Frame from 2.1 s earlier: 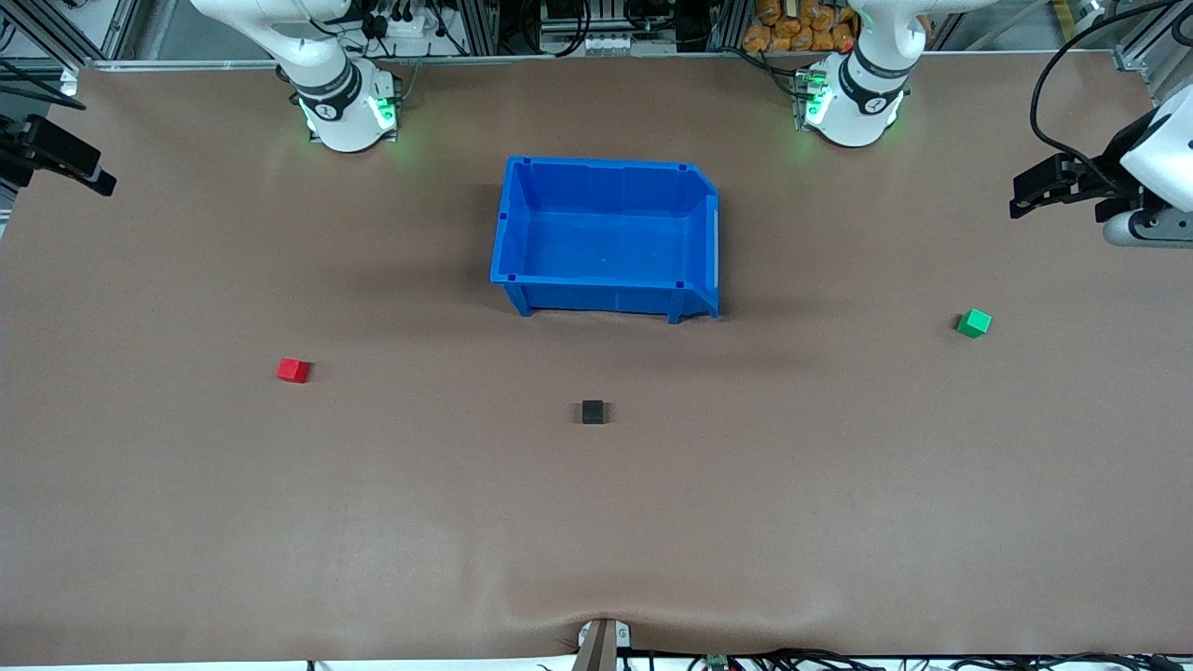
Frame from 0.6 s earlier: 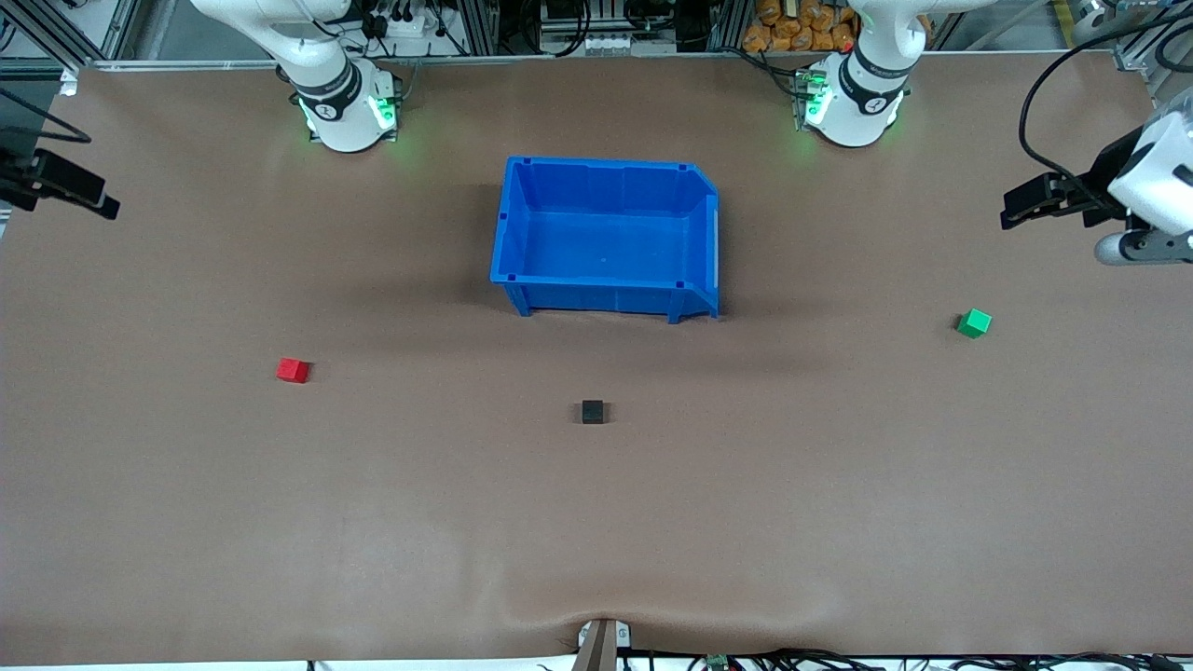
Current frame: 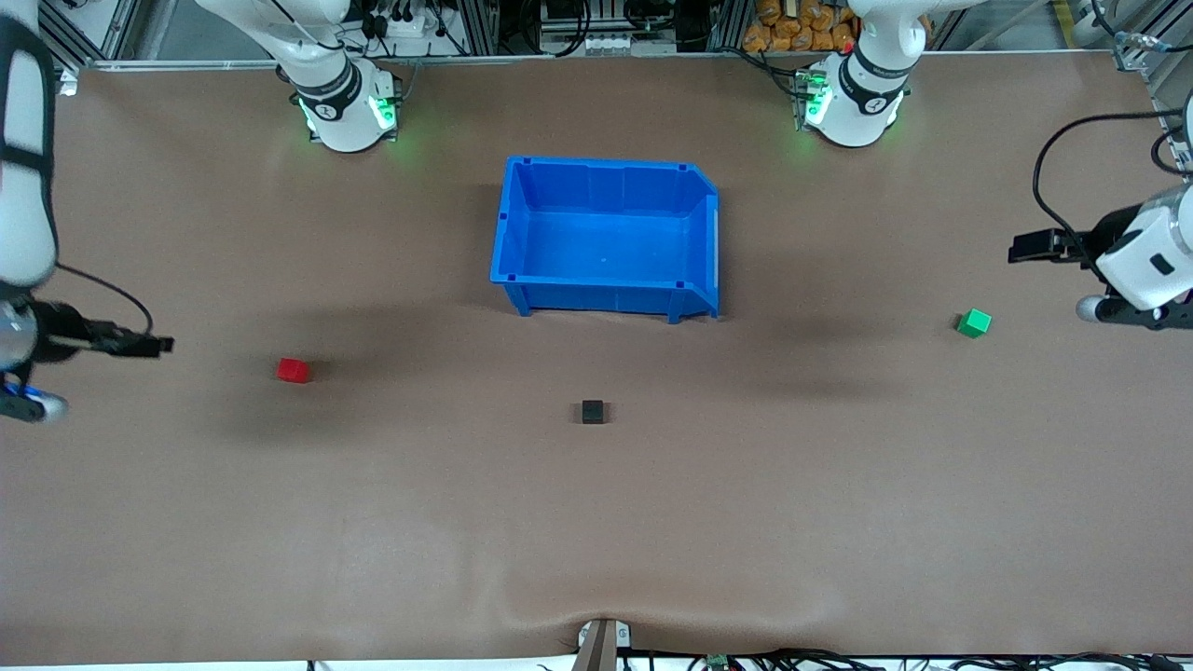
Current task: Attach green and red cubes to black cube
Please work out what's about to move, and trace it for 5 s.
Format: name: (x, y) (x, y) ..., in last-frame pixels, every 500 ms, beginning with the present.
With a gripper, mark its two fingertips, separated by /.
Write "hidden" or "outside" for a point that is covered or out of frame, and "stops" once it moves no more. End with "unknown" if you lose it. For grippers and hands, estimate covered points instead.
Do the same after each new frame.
red cube: (293, 371) (293, 371) (293, 371) (293, 371) (292, 371) (287, 374) (352, 394) (478, 411) (543, 408) (567, 407) (572, 406)
green cube: (973, 322) (973, 322) (973, 322) (973, 322) (973, 322) (973, 322) (973, 324) (978, 331) (958, 358) (879, 376) (792, 389)
robot's left gripper: (1015, 259)/(1084, 264) (1026, 298)/(1086, 311) (986, 308)/(1037, 323) (969, 305)/(1016, 322) (945, 317)/(991, 335) (945, 319)/(989, 337) (960, 329)/(980, 337) (967, 335)/(987, 341) (941, 368)/(962, 369) (872, 388)/(892, 382) (795, 404)/(809, 389)
robot's right gripper: (112, 326)/(167, 340) (173, 362)/(217, 382) (258, 377)/(303, 392) (245, 375)/(289, 385) (270, 375)/(302, 382) (276, 376)/(294, 382) (344, 391)/(355, 407) (478, 404)/(482, 425) (540, 399)/(542, 420) (567, 397)/(568, 417) (554, 387)/(556, 435)

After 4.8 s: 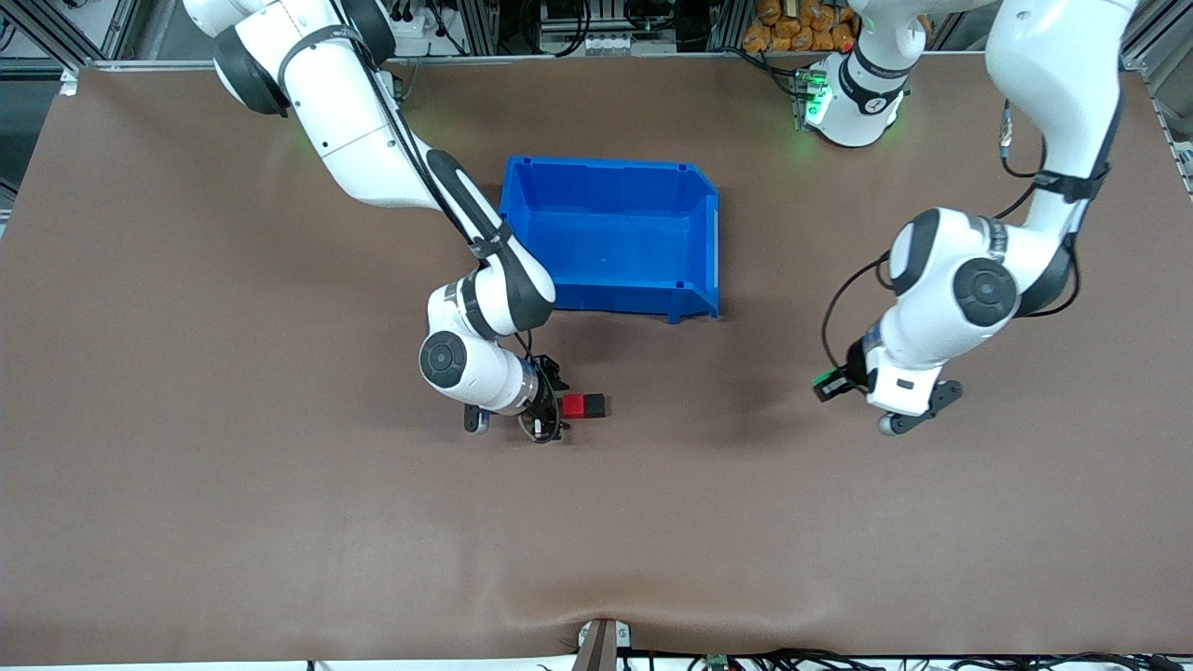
green cube: (826, 382) (756, 397) (696, 402) (654, 403) (637, 405) (622, 408) stops
robot's left gripper: (825, 395)/(842, 384) (756, 409)/(765, 390) (697, 413)/(698, 391) (658, 410)/(656, 389) (636, 415)/(634, 394) (627, 416)/(624, 396) (626, 413)/(623, 393) (627, 419)/(622, 386) (642, 442)/(635, 393) (683, 444)/(691, 390) (838, 487)/(850, 427)
robot's right gripper: (565, 389)/(566, 424) (489, 389)/(496, 442) (297, 383)/(329, 431) (127, 330)/(194, 344) (54, 232)/(130, 237) (71, 213)/(142, 218) (52, 220)/(127, 225) stops

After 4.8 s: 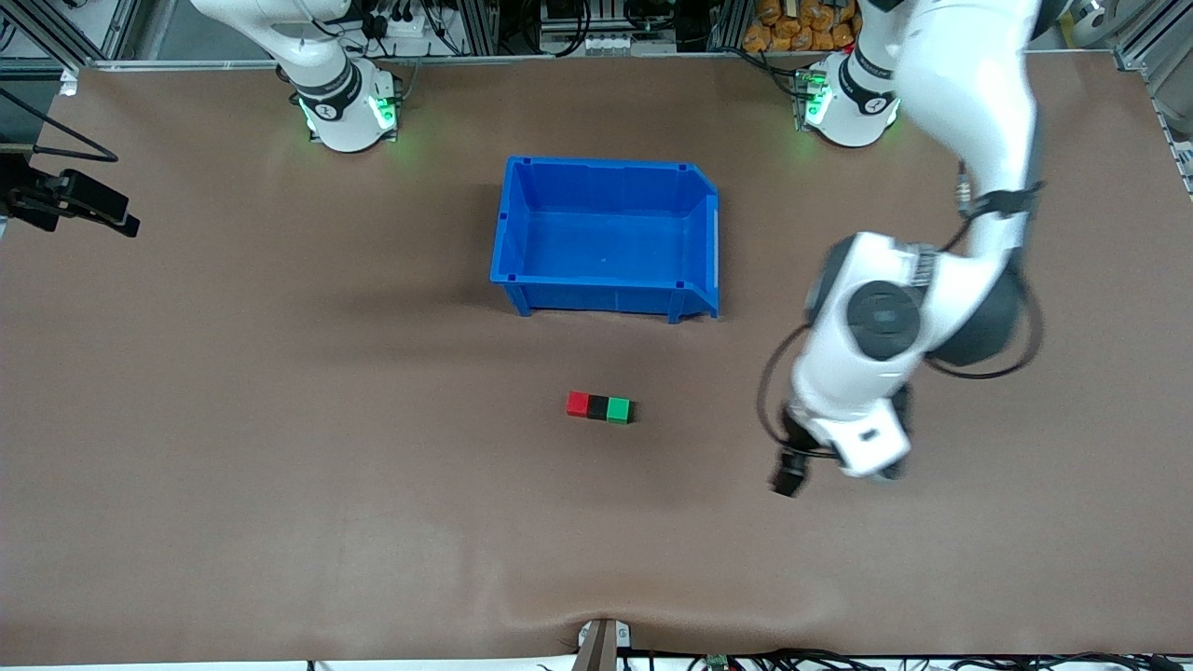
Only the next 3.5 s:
robot's left gripper: (781, 477)/(793, 419) (923, 473)/(939, 411) (1013, 386)/(1054, 338) (977, 299)/(1047, 282) (981, 257)/(1059, 258) (1024, 217)/(1103, 218) (1021, 222)/(1100, 222) (1023, 235)/(1101, 234)

